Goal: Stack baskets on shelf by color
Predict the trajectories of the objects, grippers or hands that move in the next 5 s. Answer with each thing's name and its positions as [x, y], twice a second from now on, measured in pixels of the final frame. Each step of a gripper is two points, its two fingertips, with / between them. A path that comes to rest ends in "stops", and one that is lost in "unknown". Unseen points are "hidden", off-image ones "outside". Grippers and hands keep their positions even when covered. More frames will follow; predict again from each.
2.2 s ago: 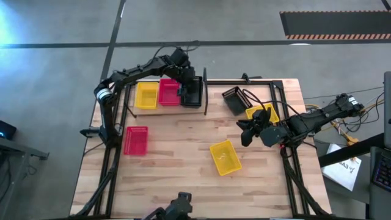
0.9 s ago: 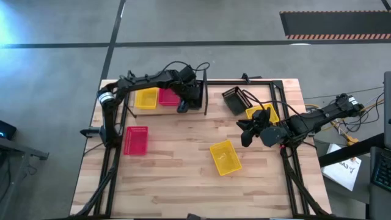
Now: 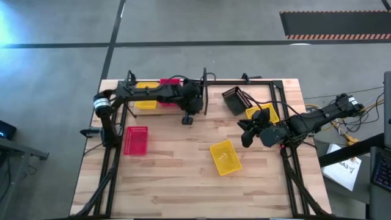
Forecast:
yellow plastic basket: [225, 158] [225, 158] [225, 158] [225, 158] [225, 158] [221, 159] [215, 161] [200, 152] [166, 117] [148, 93] [146, 90]
robot's left gripper: [199, 111]/[199, 112] [203, 105]/[203, 106] [199, 118]/[199, 119] [214, 152]/[216, 153] [211, 161]/[219, 160] [209, 155]/[215, 154] [211, 153]/[213, 153] [192, 145]/[192, 145] [157, 101]/[157, 101] [138, 81]/[138, 81] [138, 78]/[138, 78]
robot's right gripper: [238, 123]/[239, 121] [238, 123]/[239, 121] [240, 128]/[241, 126] [247, 143]/[248, 141] [248, 146]/[249, 144] [249, 145]/[249, 142] [249, 143]/[250, 141] [249, 141]/[249, 139] [244, 130]/[245, 128] [237, 114]/[238, 112] [230, 110]/[231, 108]

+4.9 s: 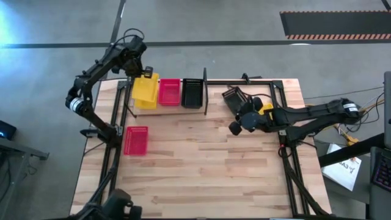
yellow plastic basket: [145, 88] [147, 95] stops
pink plastic basket: [136, 141] [136, 141] [136, 141] [136, 141] [136, 141] [137, 141] [140, 142] [146, 143] [158, 139] [162, 120] [167, 101]
robot's left gripper: [137, 76]/[137, 76] [139, 84]/[139, 84] [137, 82]/[142, 83] [155, 97]/[159, 98] [152, 137]/[156, 138] [141, 141]/[150, 140] [148, 145]/[154, 144] [156, 145]/[158, 145] [168, 148]/[168, 148] [176, 118]/[176, 118] [178, 91]/[178, 91]
robot's right gripper: [232, 111]/[233, 109] [227, 104]/[229, 102] [229, 97]/[230, 95] [228, 100]/[229, 98] [227, 100]/[228, 98] [226, 104]/[227, 102] stops

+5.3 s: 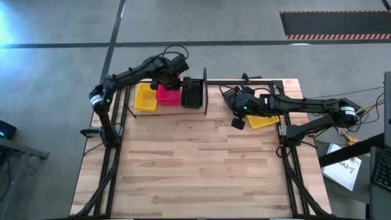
yellow plastic basket: [262, 116] [262, 116] [262, 116] [262, 116] [262, 116] [262, 116] [262, 116] [262, 116] [262, 116] [261, 116] [251, 121]
robot's left gripper: [176, 89]/[176, 89] [177, 91]/[177, 91] [176, 91]/[177, 91] [176, 91]/[181, 92] [169, 97]/[173, 98] [172, 102]/[176, 103] [170, 93]/[175, 95] [173, 92]/[178, 94] [185, 99]/[189, 102] stops
robot's right gripper: [230, 107]/[231, 105] [232, 108]/[233, 106] [233, 108]/[233, 105] [233, 108]/[233, 105] [233, 107]/[234, 105] [233, 107]/[234, 105] [237, 106]/[238, 104] [249, 113]/[251, 111] [246, 117]/[251, 115] [249, 119]/[252, 118] [242, 129]/[242, 129]

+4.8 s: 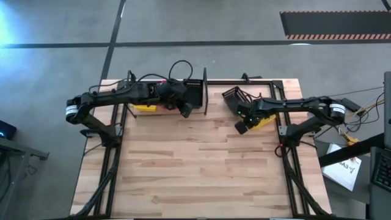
yellow plastic basket: [258, 117] [234, 127] [210, 133] [201, 132] [197, 133] [192, 133] [185, 129] [175, 118] [156, 103] [144, 95] [145, 95]
robot's left gripper: [187, 101]/[191, 104] [187, 101]/[190, 105] [185, 115]/[185, 120] [193, 128]/[191, 135] [189, 133]/[186, 139] [184, 144]/[184, 144] [182, 144]/[182, 144] [181, 125]/[181, 125] [167, 105]/[167, 105] [153, 91]/[153, 91] [155, 94]/[155, 94]
robot's right gripper: [246, 124]/[247, 124] [230, 141]/[230, 141] [216, 144]/[216, 144] [208, 143]/[208, 143] [208, 142]/[208, 142] [201, 140]/[199, 138] [200, 139]/[196, 132] [210, 136]/[208, 131] [216, 132]/[216, 130] [219, 127]/[219, 125] [220, 124]/[220, 123]

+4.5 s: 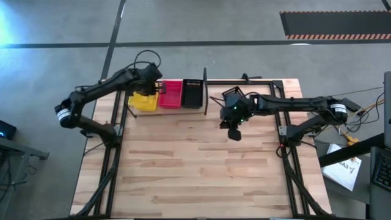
robot's left gripper: [153, 91]/[153, 91] [155, 94]/[155, 94] [154, 95]/[156, 95] [153, 93]/[159, 94] [151, 102]/[155, 103] [143, 102]/[147, 102] [140, 98]/[145, 98] [146, 92]/[150, 92] [161, 99]/[165, 99] [160, 104]/[164, 105] [161, 97]/[164, 98]
robot's right gripper: [219, 127]/[219, 125] [220, 124]/[220, 123] [220, 124]/[220, 123] [220, 124]/[220, 123] [218, 121]/[218, 120] [217, 120]/[217, 119] [217, 120]/[217, 119] [217, 120]/[217, 119] [217, 118]/[218, 117] [222, 116]/[222, 115] [229, 111]/[230, 110]

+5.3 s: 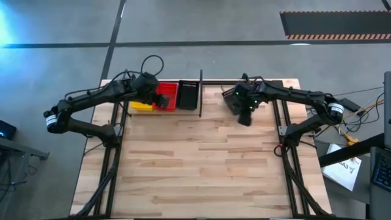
black plastic basket: [236, 101] [236, 101] [238, 102] [231, 120] [229, 147] [226, 158] [224, 168] [220, 172] [214, 176] [200, 166] [190, 141]
robot's left gripper: [163, 98]/[166, 99] [172, 111]/[175, 113] [180, 112]/[183, 114] [181, 117]/[182, 121] [193, 149]/[192, 156] [212, 162]/[210, 175] [216, 164]/[215, 176] [210, 174]/[209, 181] [203, 185]/[203, 185] [193, 183]/[193, 183] [187, 127]/[187, 127]
robot's right gripper: [239, 114]/[240, 110] [240, 111]/[239, 107] [240, 115]/[239, 113] [230, 127]/[230, 127] [237, 159]/[237, 159] [239, 183]/[239, 183] [235, 184]/[235, 184] [230, 186]/[230, 186] [225, 186]/[224, 185] [225, 188]/[221, 181] [228, 174]/[229, 169]

